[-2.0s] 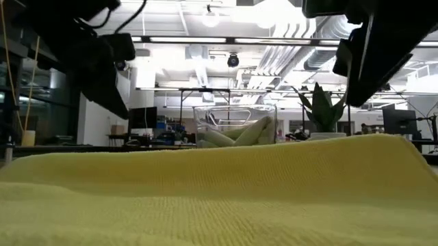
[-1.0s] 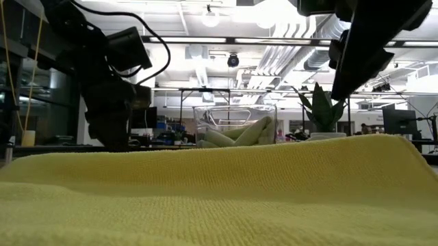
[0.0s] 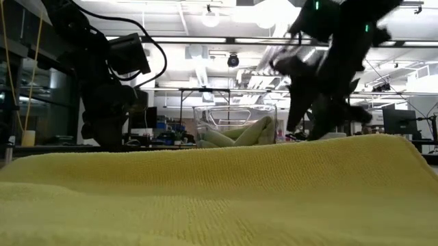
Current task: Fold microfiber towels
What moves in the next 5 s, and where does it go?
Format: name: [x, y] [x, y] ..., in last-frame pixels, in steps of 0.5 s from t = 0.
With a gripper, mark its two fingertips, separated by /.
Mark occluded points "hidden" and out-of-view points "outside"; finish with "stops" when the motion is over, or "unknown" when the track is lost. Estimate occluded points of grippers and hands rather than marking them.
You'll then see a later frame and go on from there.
robot's left gripper: [116, 150]/[116, 150] [117, 150]/[117, 150] [118, 150]/[118, 150] [120, 149]/[120, 149] [118, 150]/[118, 150] [118, 150]/[118, 150] [126, 147]/[126, 147] [128, 141]/[128, 141] [127, 110]/[127, 110] [127, 140]/[131, 136] [123, 153]/[125, 151]
robot's right gripper: [289, 130]/[307, 141] [288, 151]/[308, 167] [278, 152]/[293, 165] [290, 162]/[294, 164] [277, 148]/[297, 166] [271, 142]/[291, 161] [261, 148]/[279, 168] [273, 151]/[274, 152] [280, 132]/[280, 132] [284, 130]/[284, 130] [284, 130]/[284, 130]

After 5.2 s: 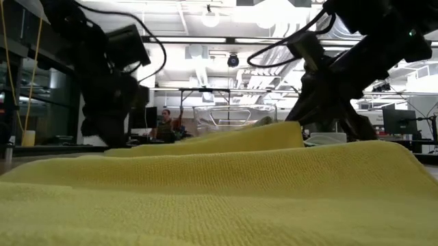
yellow microfiber towel: [224, 188] [224, 179] [242, 138] [246, 129] [247, 146] [247, 163] [248, 174] stops
robot's left gripper: [120, 145]/[120, 145] [149, 84]/[149, 84] [157, 42]/[157, 42] [144, 29]/[144, 29] [125, 60]/[125, 60] [110, 96]/[107, 95] [119, 47]/[108, 35] [149, 83]/[146, 74] [157, 117]/[160, 109] [145, 155]/[148, 147] [146, 154]/[147, 153]
robot's right gripper: [284, 128]/[284, 128] [291, 99]/[291, 99] [288, 37]/[288, 37] [315, 50]/[315, 50] [346, 81]/[346, 81] [378, 111]/[378, 114] [396, 63]/[390, 83] [355, 121]/[373, 140] [318, 119]/[334, 140] [320, 122]/[336, 143] [316, 125]/[327, 137]

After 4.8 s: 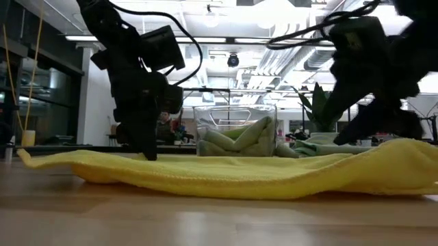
yellow microfiber towel: [246, 173] [243, 172] [243, 166] [242, 159] [241, 146] [236, 140] [225, 146] [216, 150] [215, 151] stops
robot's left gripper: [145, 155]/[147, 151] [147, 154]/[147, 154] [147, 155]/[147, 155] [161, 126]/[161, 126] [157, 104]/[157, 104] [132, 97]/[132, 97] [107, 115]/[107, 115] [98, 117]/[98, 117] [63, 101]/[48, 92] [100, 77]/[98, 53] [124, 103]/[128, 87]
robot's right gripper: [320, 123]/[334, 143] [325, 136]/[332, 142] [331, 163]/[336, 166] [331, 150]/[331, 150] [312, 96]/[312, 96] [344, 102]/[344, 102] [348, 136]/[348, 136] [348, 133]/[350, 136] [365, 98]/[370, 109] [362, 104]/[379, 126] [336, 144]/[357, 164]

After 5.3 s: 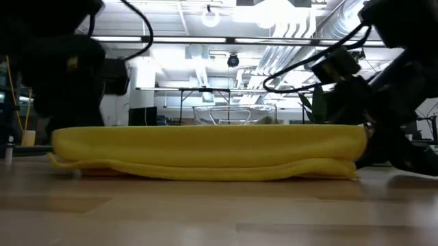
yellow microfiber towel: [211, 152] [255, 152] [298, 152] [305, 143] [283, 143] [255, 149] [247, 150] [243, 150] [242, 150] [231, 152] [225, 151]
robot's left gripper: [106, 144]/[108, 133] [103, 160]/[103, 153] [127, 111]/[125, 103] [140, 153]/[140, 153] [183, 156]/[183, 156] [186, 154]/[186, 154] [187, 154]/[187, 154] [169, 130]/[169, 130] [157, 52]/[157, 52] [158, 64]/[158, 64] [157, 26]/[157, 26]
robot's right gripper: [315, 157]/[336, 180] [302, 163]/[316, 178] [377, 148]/[377, 148] [359, 106]/[359, 106] [309, 98]/[309, 98] [235, 122]/[235, 122] [201, 101]/[217, 118] [236, 73]/[259, 96] [278, 127]/[305, 150] [263, 148]/[290, 173] [266, 169]/[274, 176]

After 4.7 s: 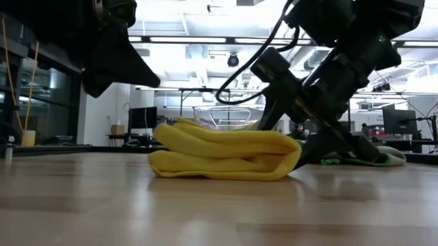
yellow microfiber towel: [224, 153] [227, 149] [227, 85] [219, 64] [205, 73] [193, 94] [186, 95] [209, 105] [233, 118] [233, 123] [234, 124]
robot's left gripper: [157, 69]/[157, 69] outside outside outside outside outside outside outside outside stops
robot's right gripper: [253, 151]/[281, 176] [268, 167]/[269, 168] [256, 50]/[256, 50] [242, 40]/[242, 40] [221, 56]/[221, 57] [210, 82]/[210, 82] [198, 61]/[198, 61] [216, 86]/[216, 86] [254, 106]/[254, 106] [252, 117]/[259, 121] [260, 99]/[274, 107]

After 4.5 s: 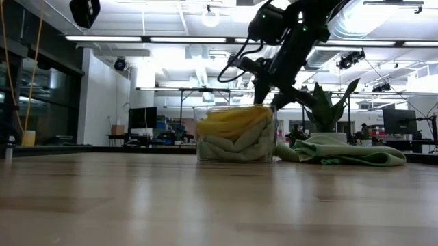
green microfiber towel: [339, 153] [339, 153] [339, 153] [339, 153] [339, 153] [339, 153] [339, 153] [337, 153] [330, 142] [298, 124] [215, 130]
robot's left gripper: outside outside outside outside outside outside outside outside outside outside [135, 13]/[135, 13]
robot's right gripper: [252, 117]/[259, 121] [260, 99]/[274, 107] [243, 91]/[243, 92] [254, 143]/[254, 143] [247, 96]/[247, 96] [316, 93]/[324, 97] [295, 129]/[310, 134] [293, 144]/[301, 146] [304, 110]/[304, 110] [273, 16]/[273, 16] [240, 8]/[240, 8]

